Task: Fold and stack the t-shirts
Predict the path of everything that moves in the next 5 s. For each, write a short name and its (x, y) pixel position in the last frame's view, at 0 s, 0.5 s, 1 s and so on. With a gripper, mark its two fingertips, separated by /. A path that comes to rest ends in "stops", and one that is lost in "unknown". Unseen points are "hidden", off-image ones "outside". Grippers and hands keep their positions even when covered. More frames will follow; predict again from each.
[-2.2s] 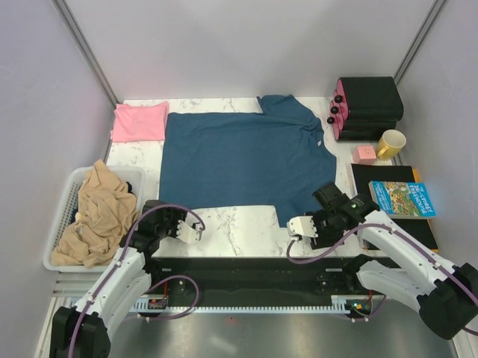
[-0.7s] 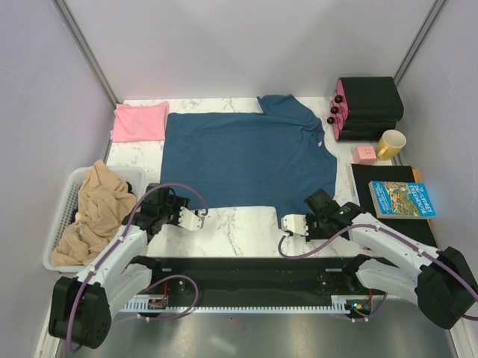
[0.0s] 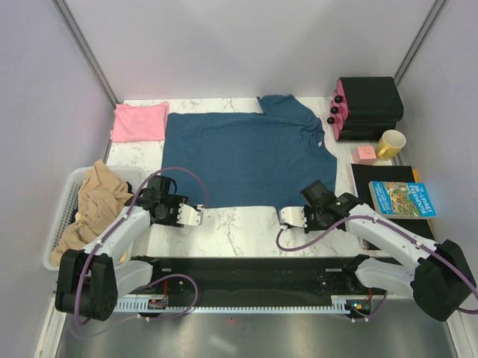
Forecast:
robot's left gripper: (170, 202)/(168, 216) (159, 199)/(159, 208) (161, 205)/(161, 205) (158, 206)/(158, 206) (155, 212)/(155, 212) (155, 210)/(155, 210) (156, 183)/(156, 183) (158, 177)/(158, 177) stops
robot's right gripper: (319, 221)/(319, 221) (318, 218)/(318, 218) (318, 212)/(318, 212) (323, 213)/(323, 213) (337, 219)/(337, 219) (328, 197)/(328, 197) (322, 160)/(322, 160) (316, 150)/(316, 150) (309, 143)/(309, 143) (307, 140)/(307, 140) (306, 138)/(306, 138)

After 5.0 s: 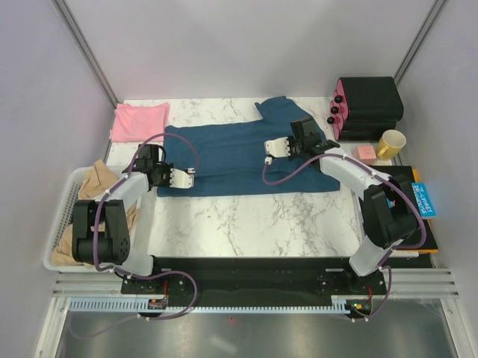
robot's left gripper: (158, 174)/(158, 174) (159, 171)/(159, 171) (158, 170)/(158, 172) (156, 156)/(156, 179) (156, 157)/(157, 180) (156, 152)/(158, 175) (168, 134)/(170, 156) (172, 147)/(173, 166) stops
robot's right gripper: (306, 138)/(306, 138) (303, 134)/(303, 134) (300, 128)/(300, 128) (299, 127)/(299, 127) (302, 129)/(303, 108) (299, 137)/(300, 121) (294, 169)/(292, 157) (289, 167)/(288, 158) (284, 158)/(284, 158) (280, 146)/(280, 146) (272, 139)/(271, 128)

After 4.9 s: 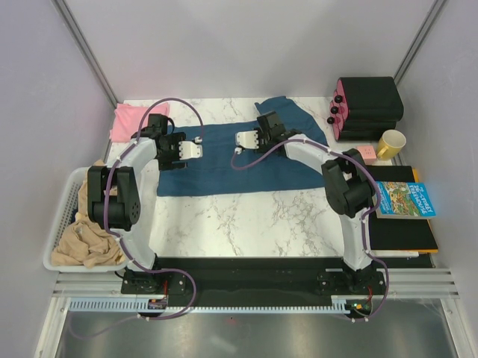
robot's left gripper: (171, 147)/(172, 166) (171, 146)/(172, 165) (172, 146)/(173, 165) (172, 161)/(171, 180) (176, 169)/(174, 188) (176, 168)/(174, 186) (176, 163)/(175, 181) (174, 166)/(172, 185) (170, 169)/(168, 189) (171, 158)/(171, 177) (171, 135)/(173, 154)
robot's right gripper: (273, 143)/(272, 132) (273, 134)/(274, 117) (271, 145)/(271, 125) (306, 144)/(309, 127) (324, 159)/(331, 144) (332, 181)/(337, 170) (341, 177)/(345, 169) (342, 178)/(349, 164) (330, 153)/(338, 136) (319, 167)/(323, 155) (312, 169)/(316, 160)

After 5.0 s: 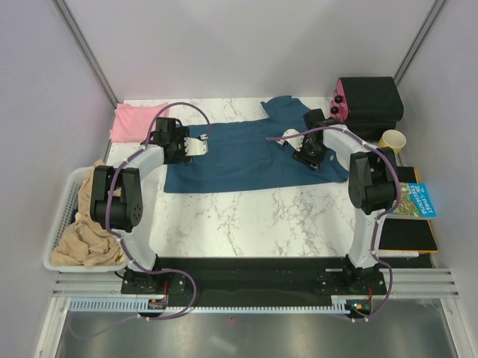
robot's left gripper: (172, 136)/(174, 155) (179, 151)/(180, 169) (178, 151)/(179, 169) (172, 149)/(173, 167) (168, 148)/(168, 166) (167, 150)/(168, 168) (170, 155)/(170, 173) stops
robot's right gripper: (312, 169)/(315, 160) (309, 152)/(312, 147) (310, 156)/(317, 142) (296, 133)/(311, 119) (288, 142)/(301, 132) (284, 136)/(294, 130) (290, 132)/(296, 129) (289, 131)/(290, 131) (288, 131)/(288, 131) (289, 122)/(289, 122) (287, 117)/(287, 117)

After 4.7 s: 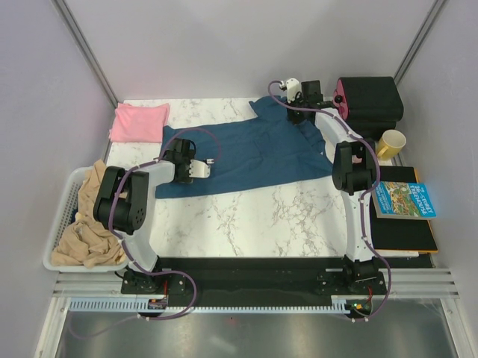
robot's left gripper: (171, 155)/(170, 173) (172, 155)/(171, 173) (172, 153)/(172, 171) (170, 152)/(171, 171) (164, 150)/(167, 171) (173, 146)/(177, 165) (184, 161)/(184, 164) (184, 169)/(184, 169) (184, 169)/(184, 169) (178, 166)/(178, 166) (173, 161)/(175, 173)
robot's right gripper: (288, 119)/(288, 119) (286, 116)/(286, 116) (282, 117)/(287, 113) (289, 112)/(296, 107) (291, 159)/(293, 156) (293, 164)/(294, 162) stops

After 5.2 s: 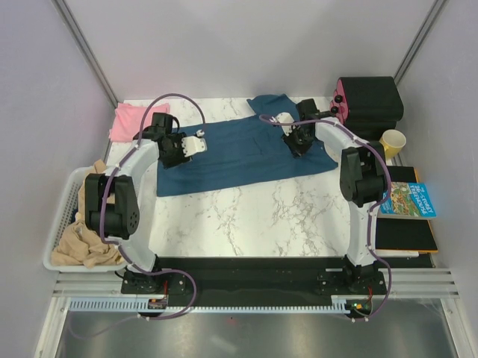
dark blue t-shirt: (249, 148) (249, 148) (249, 148) (249, 148) (249, 148) (250, 157) (252, 168) (255, 188) stops
robot's left gripper: (172, 150)/(175, 164) (170, 151)/(175, 165) (183, 176)/(185, 189) (184, 189)/(184, 207) (183, 180)/(184, 197) (184, 193)/(184, 193) (180, 213)/(180, 213) (177, 234)/(176, 238) (179, 211)/(176, 237) (172, 149)/(179, 170) (174, 139)/(181, 158)
robot's right gripper: (293, 157)/(295, 154) (283, 154)/(284, 152) (311, 164)/(313, 159) (316, 179)/(317, 167) (310, 175)/(310, 164) (310, 168)/(310, 168) (318, 196)/(318, 196) (322, 226)/(321, 223) (314, 211)/(312, 199) (296, 134)/(302, 126) (291, 123)/(298, 119)

